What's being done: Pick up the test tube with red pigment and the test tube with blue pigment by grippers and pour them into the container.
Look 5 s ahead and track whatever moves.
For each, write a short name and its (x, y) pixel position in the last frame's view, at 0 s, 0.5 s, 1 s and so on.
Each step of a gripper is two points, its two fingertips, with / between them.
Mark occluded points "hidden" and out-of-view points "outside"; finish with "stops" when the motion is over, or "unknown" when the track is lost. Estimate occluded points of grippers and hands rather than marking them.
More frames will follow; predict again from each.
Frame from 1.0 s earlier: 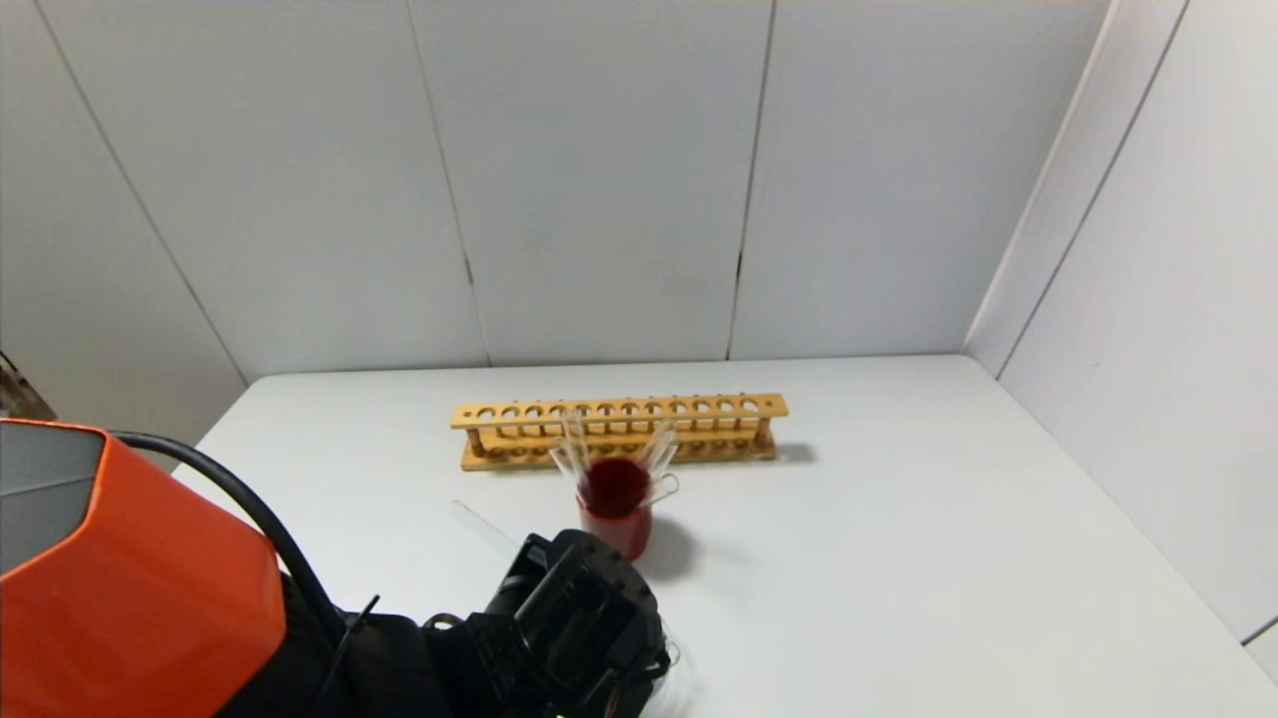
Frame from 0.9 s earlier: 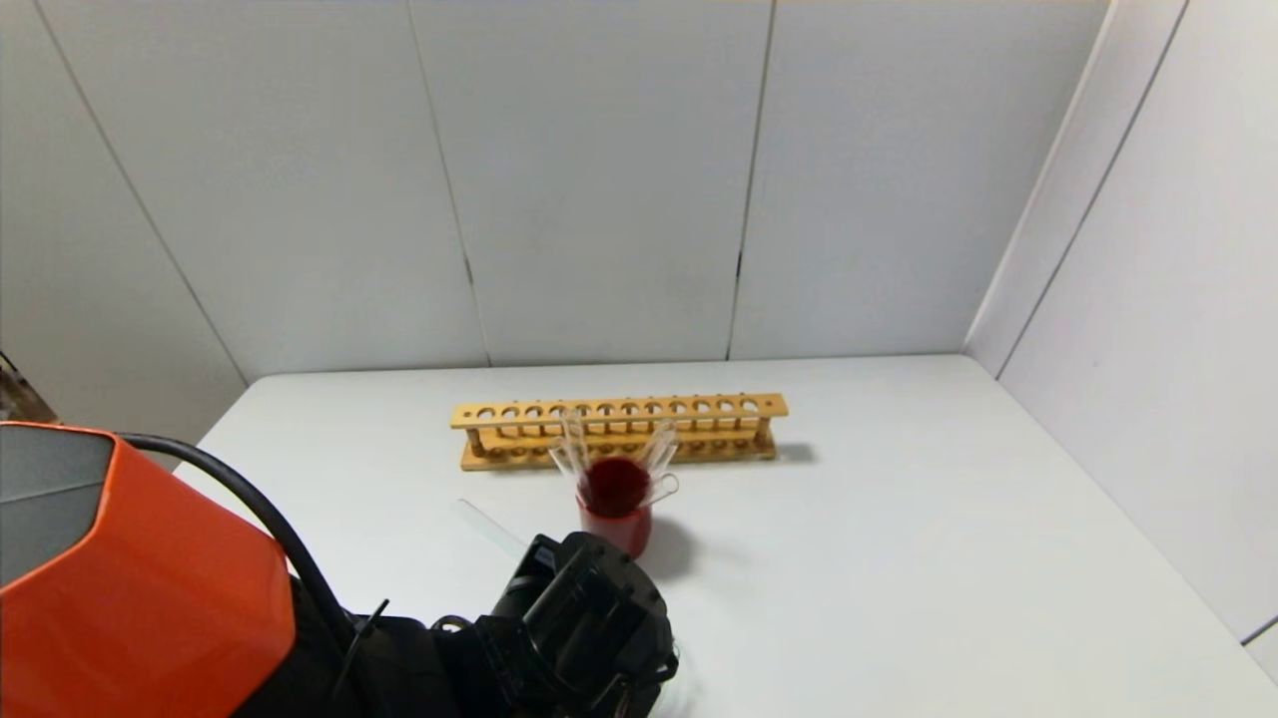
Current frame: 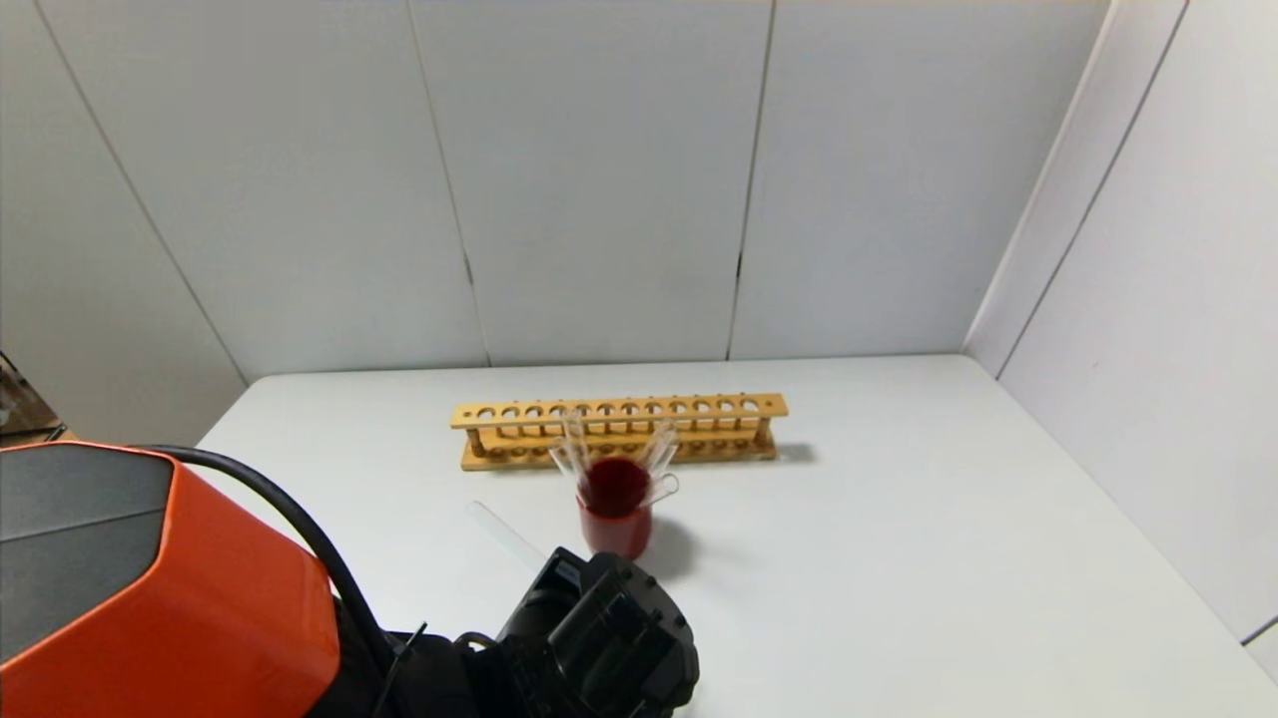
clear glass test tube: (549, 566) (553, 560) (553, 556) (553, 549) (552, 542) (551, 538) (552, 515) hidden hidden hidden hidden
robot's left gripper: (559, 573)/(550, 586) (563, 563)/(554, 576) (561, 564)/(552, 576) (562, 558)/(552, 570) (559, 551)/(549, 563) (559, 546)/(549, 558) (556, 525)/(550, 540) (575, 500)/(585, 514) (616, 394)/(635, 401) (620, 385)/(638, 390) (615, 399)/(631, 403)

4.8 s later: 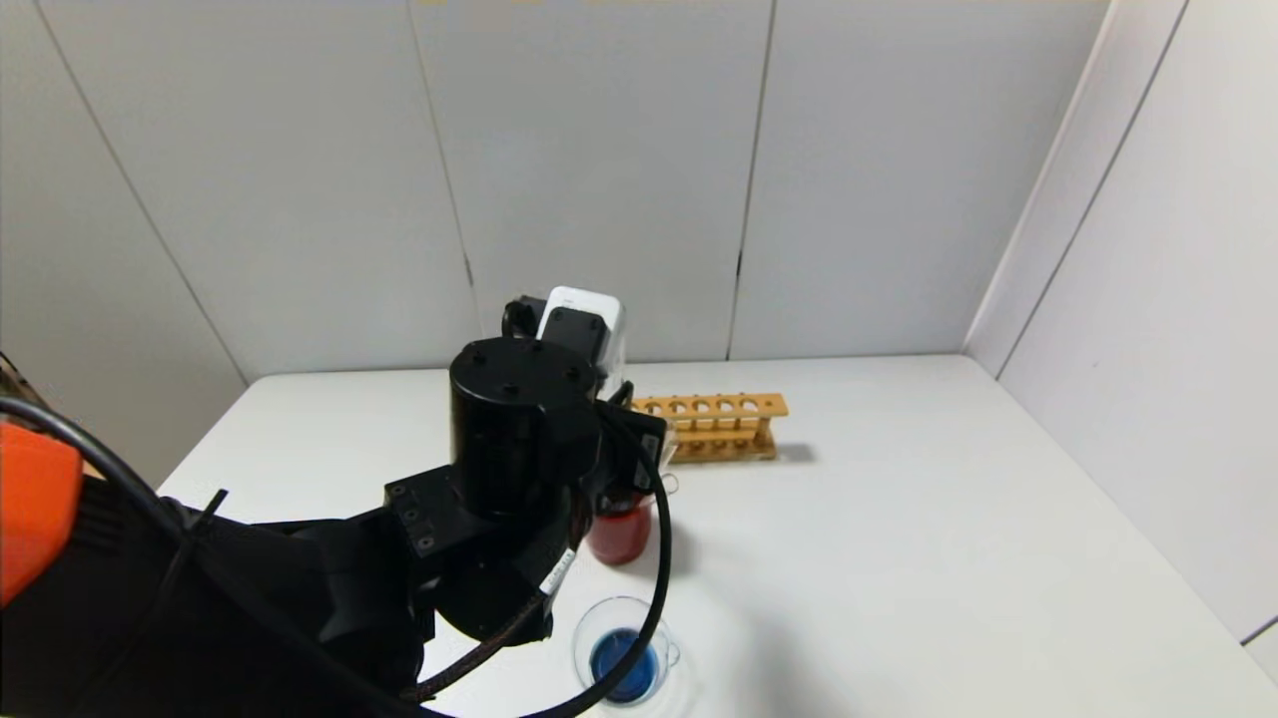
robot's left gripper: (610, 388)/(627, 392) (615, 411)/(631, 414) (615, 427)/(629, 430) (613, 435)/(629, 439) (588, 426)/(656, 444) (544, 323)/(653, 360) (215, 225)/(378, 253) outside outside outside outside

